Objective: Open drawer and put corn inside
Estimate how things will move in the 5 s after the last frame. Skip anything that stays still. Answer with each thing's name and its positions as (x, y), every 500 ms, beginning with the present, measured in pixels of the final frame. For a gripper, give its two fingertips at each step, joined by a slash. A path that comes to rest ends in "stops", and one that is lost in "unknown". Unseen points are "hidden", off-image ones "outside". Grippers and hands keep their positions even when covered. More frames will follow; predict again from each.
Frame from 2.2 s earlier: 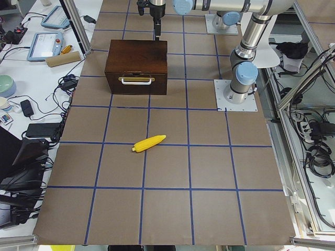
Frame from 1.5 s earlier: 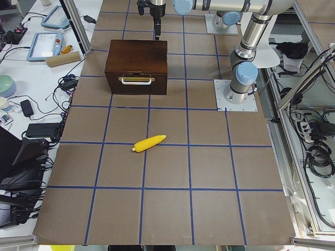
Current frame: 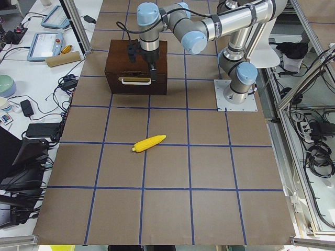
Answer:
robot's left gripper: (154, 86)/(151, 72) (147, 103)/(146, 89) (137, 113)/(138, 99) (132, 102)/(132, 87) (132, 96)/(132, 81) (133, 95)/(134, 80) (134, 96)/(134, 82) (135, 97)/(135, 83) (135, 98)/(135, 83) (136, 100)/(136, 85) (136, 102)/(136, 87)

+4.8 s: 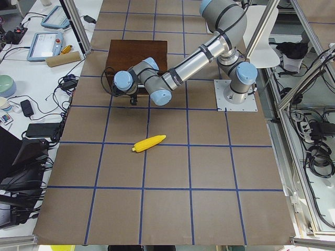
wooden drawer with white handle: (137, 71) (137, 74) (137, 76) (137, 79) (136, 81) (136, 84) (136, 86) stops
robot's left gripper: (136, 101)/(136, 86) (137, 104)/(137, 89) (138, 108)/(137, 93) (139, 110)/(138, 96) (140, 114)/(139, 99) (140, 115)/(139, 100) (142, 118)/(140, 103) (141, 117)/(140, 102) (144, 120)/(143, 105) (143, 135)/(142, 120) (139, 144)/(139, 129)

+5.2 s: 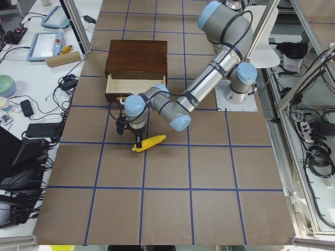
yellow corn cob: (149, 143) (149, 143) (149, 143) (149, 144) (148, 143) (148, 143) (145, 134) (142, 120) (140, 102) (137, 84) (137, 80)
robot's left gripper: (140, 146)/(140, 132) (143, 151)/(144, 136) (145, 152)/(145, 138) (145, 151)/(145, 140) (145, 147)/(145, 145) (145, 146)/(145, 146) (142, 141)/(142, 140) (136, 116)/(136, 115) (134, 92)/(134, 92) (133, 86)/(133, 86) (134, 85)/(135, 85)

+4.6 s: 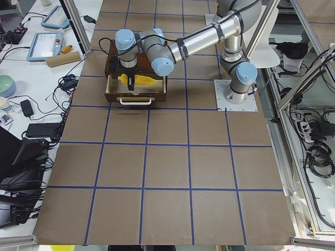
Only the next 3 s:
yellow corn cob: (137, 80) (138, 80) (138, 82) (137, 88) (136, 91) stops
robot's left gripper: (133, 86)/(134, 85) (135, 86)/(135, 85) (134, 89)/(135, 79) (133, 89)/(135, 76) (139, 71)/(138, 57) (149, 47)/(149, 36) (153, 39)/(153, 29)

